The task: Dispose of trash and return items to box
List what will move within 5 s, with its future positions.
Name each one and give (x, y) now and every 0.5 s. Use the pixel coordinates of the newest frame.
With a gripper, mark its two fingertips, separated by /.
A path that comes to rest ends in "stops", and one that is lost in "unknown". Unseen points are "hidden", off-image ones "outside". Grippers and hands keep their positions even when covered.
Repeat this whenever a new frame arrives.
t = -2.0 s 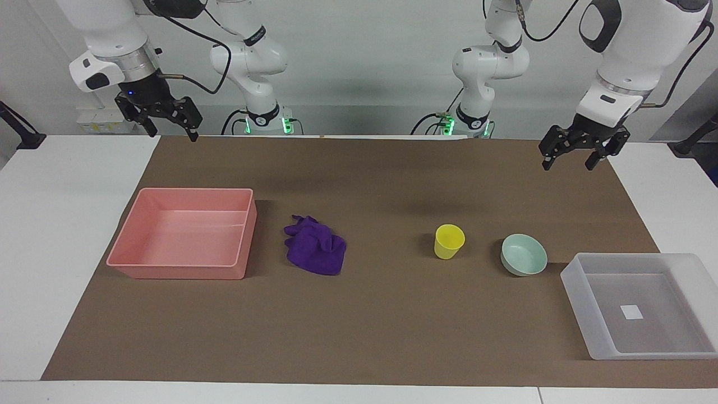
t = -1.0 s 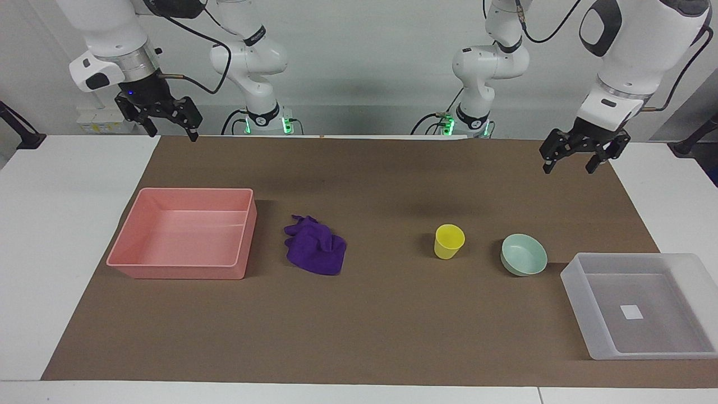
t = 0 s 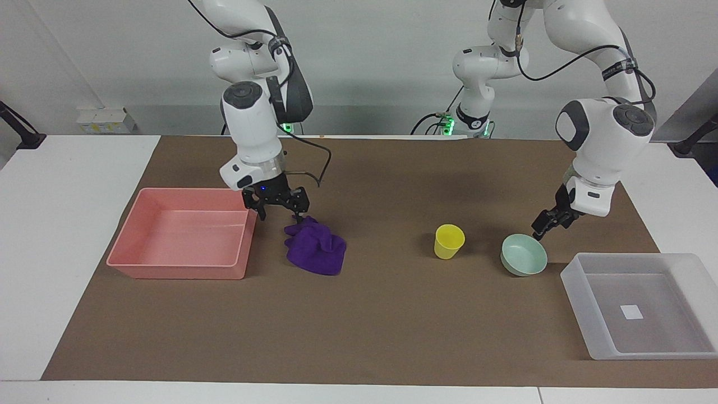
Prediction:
purple cloth: (315, 246) (315, 246) (315, 249) (312, 248) (296, 237) (271, 212) (217, 192) (185, 196) (188, 229) (192, 231) (195, 230)
pale green bowl: (524, 255) (524, 255) (524, 255) (530, 256) (561, 257) (626, 281) (651, 308) (640, 311) (632, 309) stops
robot's left gripper: (540, 237)/(565, 226) (534, 246)/(547, 227) (530, 252)/(533, 240) (532, 247)/(532, 247) (571, 243)/(571, 242) (640, 265)/(640, 264) (660, 292)/(660, 291) (646, 296)/(646, 296) (648, 292)/(657, 284) (607, 261)/(636, 250) (503, 247)/(537, 245)
robot's right gripper: (262, 215)/(295, 217) (284, 237)/(315, 238) (293, 241)/(316, 242) (305, 239)/(307, 239) (292, 230)/(294, 230) (267, 199)/(270, 199) (207, 181)/(210, 182) (176, 190)/(179, 190) (183, 221)/(186, 221) (183, 225)/(195, 226) (175, 216)/(207, 218)

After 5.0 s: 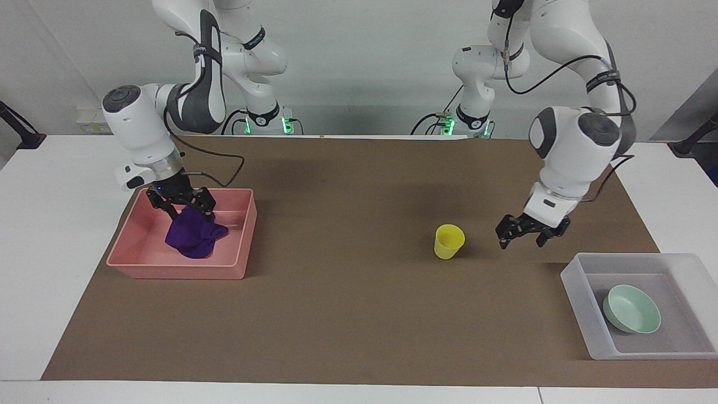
yellow cup: (449, 241) (449, 241) (449, 241) (448, 241) (476, 245) (582, 258) (625, 288) (634, 295) (635, 301) stops
robot's left gripper: (511, 247)/(545, 244) (462, 237)/(495, 239) (454, 241)/(475, 244) (467, 242)/(468, 243) (542, 251)/(543, 251) (635, 256)/(636, 256) (656, 286)/(657, 286) (657, 294)/(658, 294) (651, 298)/(657, 298) (647, 286)/(686, 288) (599, 226)/(643, 233)
robot's right gripper: (175, 218)/(207, 220) (164, 187)/(198, 189) (128, 141)/(167, 147) (136, 134)/(174, 141) (152, 136)/(191, 142) stops

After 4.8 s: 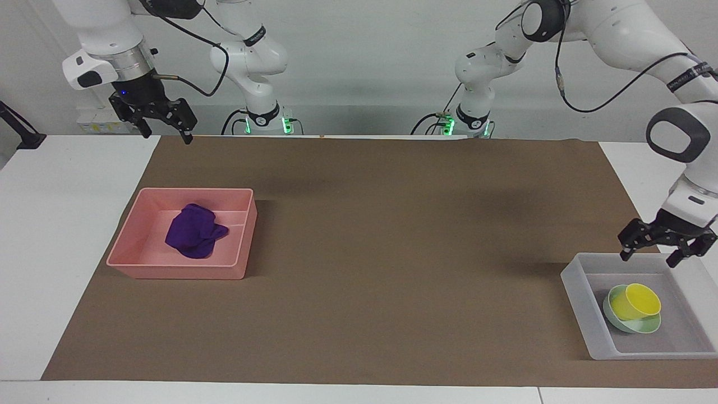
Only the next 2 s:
robot's left gripper: (623, 251)/(666, 257) (567, 197)/(610, 203) (554, 177)/(597, 183) (549, 157)/(593, 163) (547, 153)/(589, 159)

